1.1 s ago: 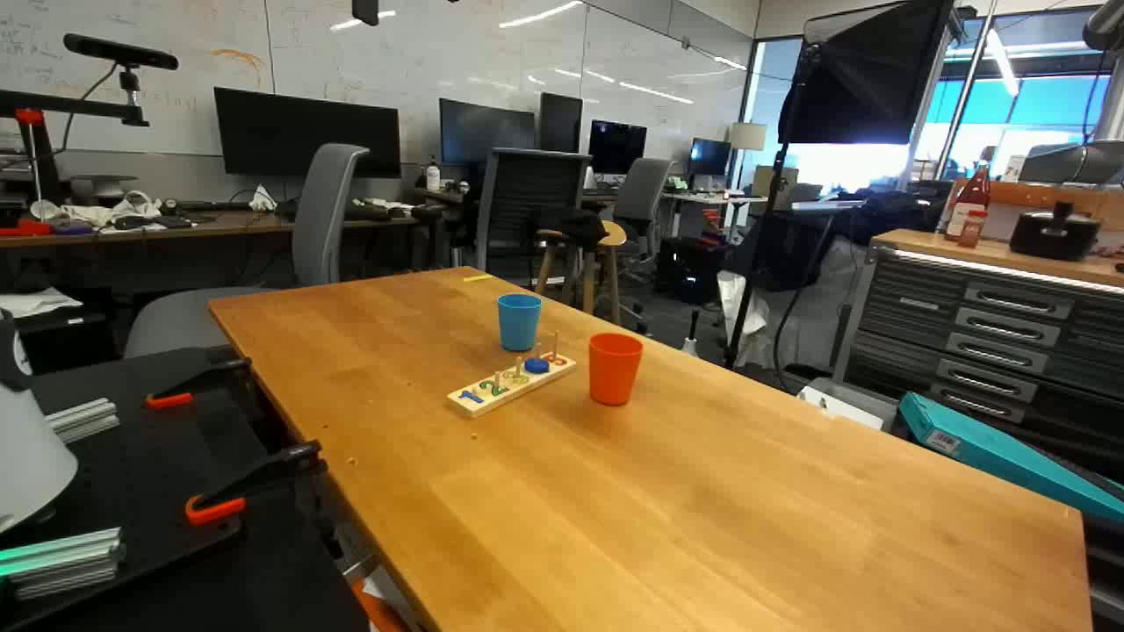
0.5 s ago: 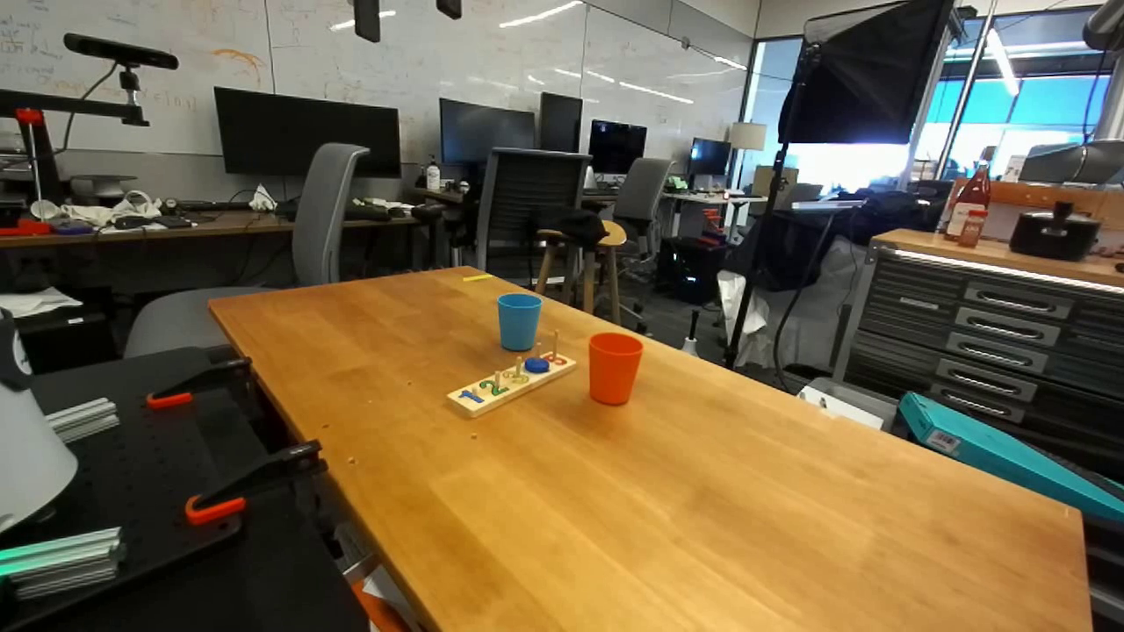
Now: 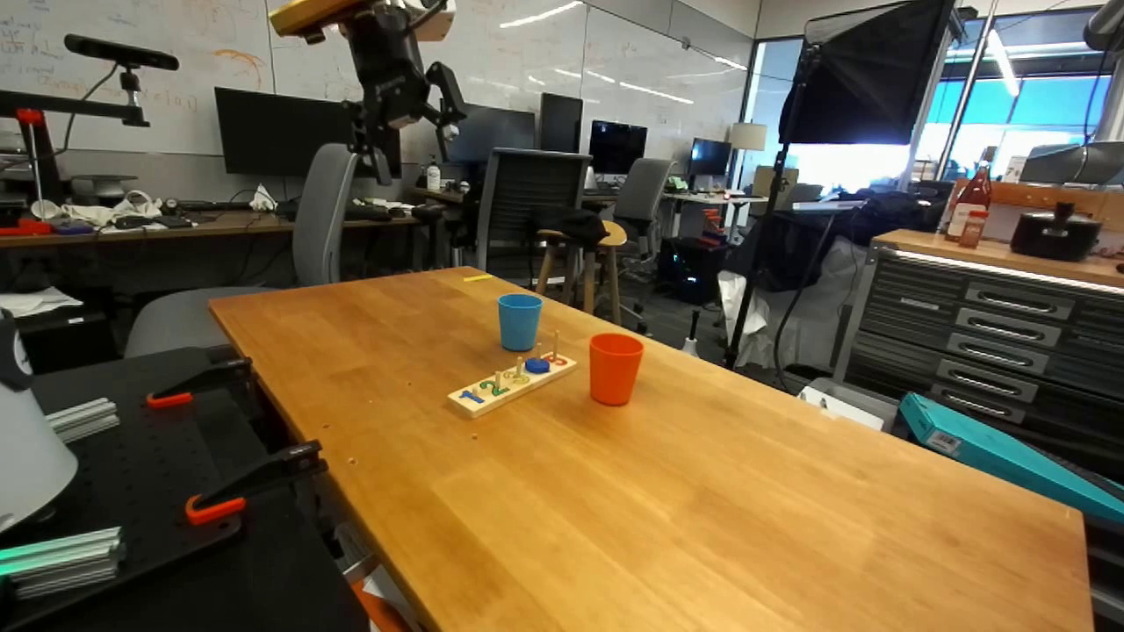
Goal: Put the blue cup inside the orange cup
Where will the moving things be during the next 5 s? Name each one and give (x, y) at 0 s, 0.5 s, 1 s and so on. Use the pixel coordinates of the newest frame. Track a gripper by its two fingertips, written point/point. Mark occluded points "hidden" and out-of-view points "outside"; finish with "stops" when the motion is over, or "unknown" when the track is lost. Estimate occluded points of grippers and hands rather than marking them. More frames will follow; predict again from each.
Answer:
blue plastic cup: (518, 321) (518, 321) (518, 321) (518, 321) (518, 321) (520, 322) (522, 323) (523, 324) (534, 314) (559, 288) (585, 273)
gripper: (450, 163)/(390, 184) (476, 233)/(425, 250) (505, 275)/(458, 282) (504, 287)/(462, 289) (524, 287)/(482, 290) (521, 313)/(478, 315) (514, 318)/(482, 319) (510, 318)/(502, 318) (514, 319)/(511, 319) (535, 278)/(532, 278) (575, 270)/(572, 270)

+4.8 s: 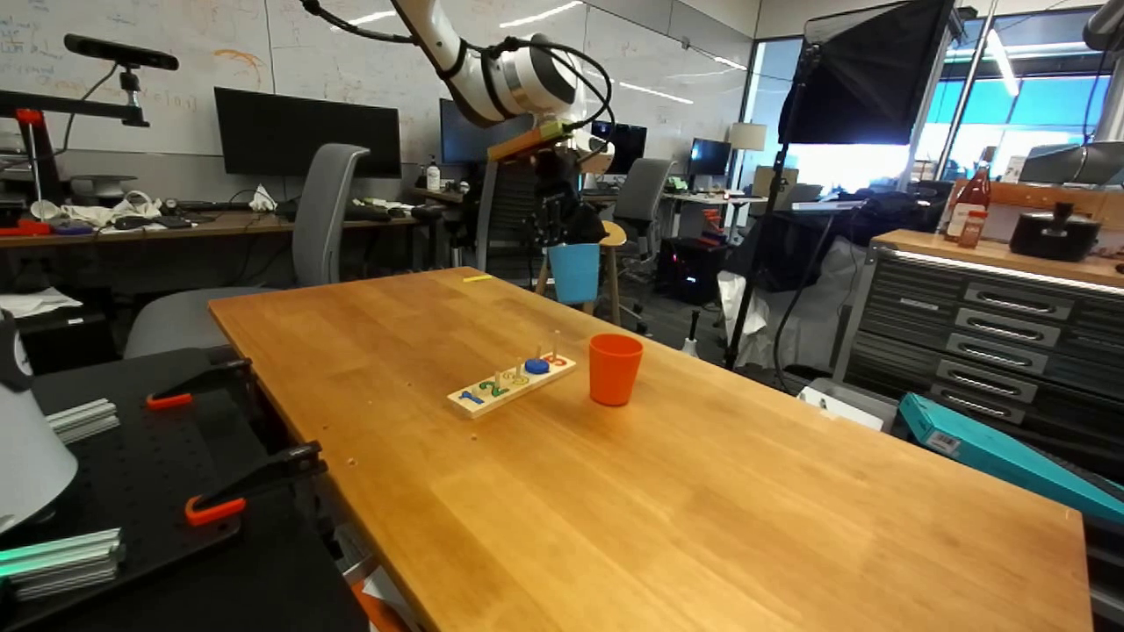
blue plastic cup: (574, 272) (602, 275) (615, 281) (622, 288) (619, 299) (617, 327) (616, 347) stops
gripper: (560, 269)/(556, 270) (587, 274)/(584, 274) (596, 275)/(593, 276) (610, 289)/(607, 290) (604, 299)/(601, 300) (601, 304)/(597, 305) (615, 297)/(583, 303) (620, 247)/(570, 255) (627, 189)/(578, 201) stops

